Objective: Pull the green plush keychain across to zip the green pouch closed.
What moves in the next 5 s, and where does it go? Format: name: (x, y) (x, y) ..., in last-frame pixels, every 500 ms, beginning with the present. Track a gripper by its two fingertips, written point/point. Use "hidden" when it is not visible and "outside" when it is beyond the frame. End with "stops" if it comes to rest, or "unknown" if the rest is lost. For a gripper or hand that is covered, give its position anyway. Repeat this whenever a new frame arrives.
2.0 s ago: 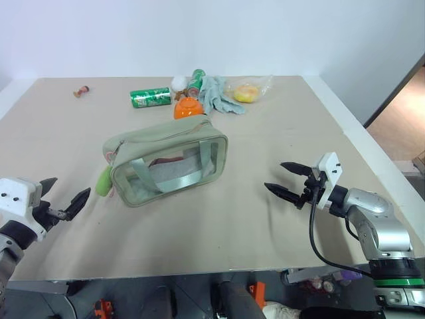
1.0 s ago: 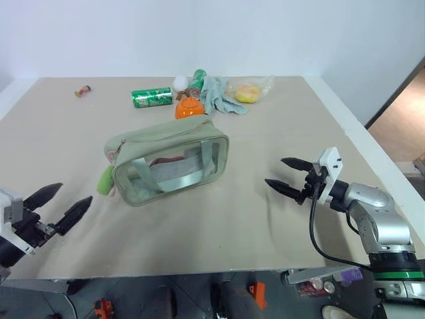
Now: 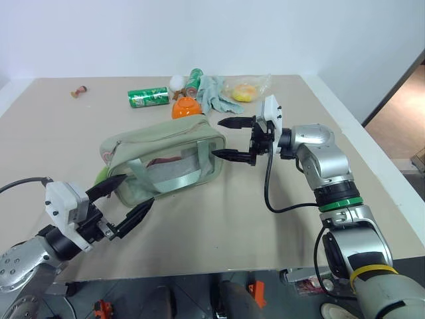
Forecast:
green zippered pouch: (165, 160) (166, 160) (178, 161) (208, 164) stops
green plush keychain: (104, 181) (103, 180) (113, 175) (143, 171) (144, 169) (143, 167) (141, 163) (148, 149) (155, 136) (165, 125) (173, 130)
left gripper: (127, 175)/(155, 197) (125, 169)/(154, 192) (127, 161)/(154, 185) (129, 153)/(155, 177) (132, 153)/(154, 173) (136, 158)/(152, 171) (136, 161)/(147, 167) (144, 148)/(153, 154) (153, 135)/(159, 141) (163, 123)/(169, 132) (173, 122)/(180, 137)
right gripper: (217, 123)/(211, 152) (215, 136)/(214, 143) (229, 141)/(225, 147) (262, 150)/(257, 156) (266, 150)/(261, 157) (265, 149)/(260, 156) (264, 148)/(259, 155) stops

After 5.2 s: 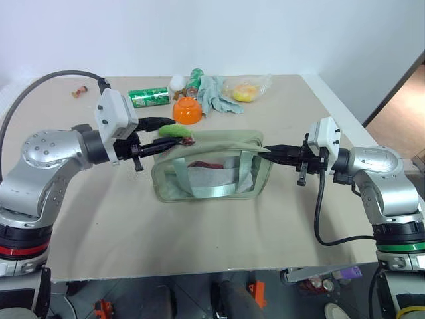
green zippered pouch: (210, 165) (209, 165) (208, 165) (208, 165) (209, 165) (210, 165) (214, 165) (215, 165) (216, 165) (219, 165) (224, 164)
green plush keychain: (176, 132) (173, 133) (172, 134) (172, 134) (174, 128) (175, 129) (177, 132) (181, 131) (184, 128) (193, 120) (208, 104)
left gripper: (176, 121)/(184, 139) (153, 133)/(167, 158) (127, 152)/(146, 177) (147, 152)/(158, 166) (156, 153)/(161, 159) (157, 155)/(161, 158) (160, 156)/(164, 159) (162, 156)/(166, 159) (163, 155)/(167, 158) (166, 154)/(169, 157) (169, 152)/(173, 155)
right gripper: (262, 147)/(257, 154) (261, 146)/(256, 152) (259, 144)/(254, 151) (259, 144)/(254, 151) (261, 147)/(255, 157) (275, 110)/(265, 131) (218, 101)/(210, 134) (197, 107)/(189, 134) (190, 113)/(181, 129) (192, 110)/(183, 120) (209, 92)/(199, 101)

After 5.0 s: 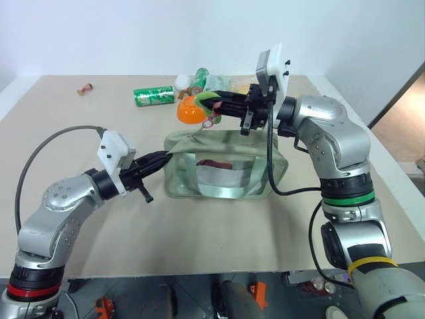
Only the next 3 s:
green plush keychain: (208, 104) (217, 96) (254, 103) (292, 120) (303, 152) (290, 175) (289, 181)
left gripper: (169, 152)/(173, 155) (167, 147)/(171, 150) (167, 143)/(170, 145) (168, 141)/(172, 144) (170, 142)/(174, 145) (170, 143)/(174, 146) (154, 134)/(170, 147)
right gripper: (209, 92)/(199, 101) (220, 83)/(209, 93) (257, 90)/(246, 99) (295, 109)/(285, 115) (303, 142)/(296, 148) (286, 165)/(282, 172) (303, 154)/(289, 168)

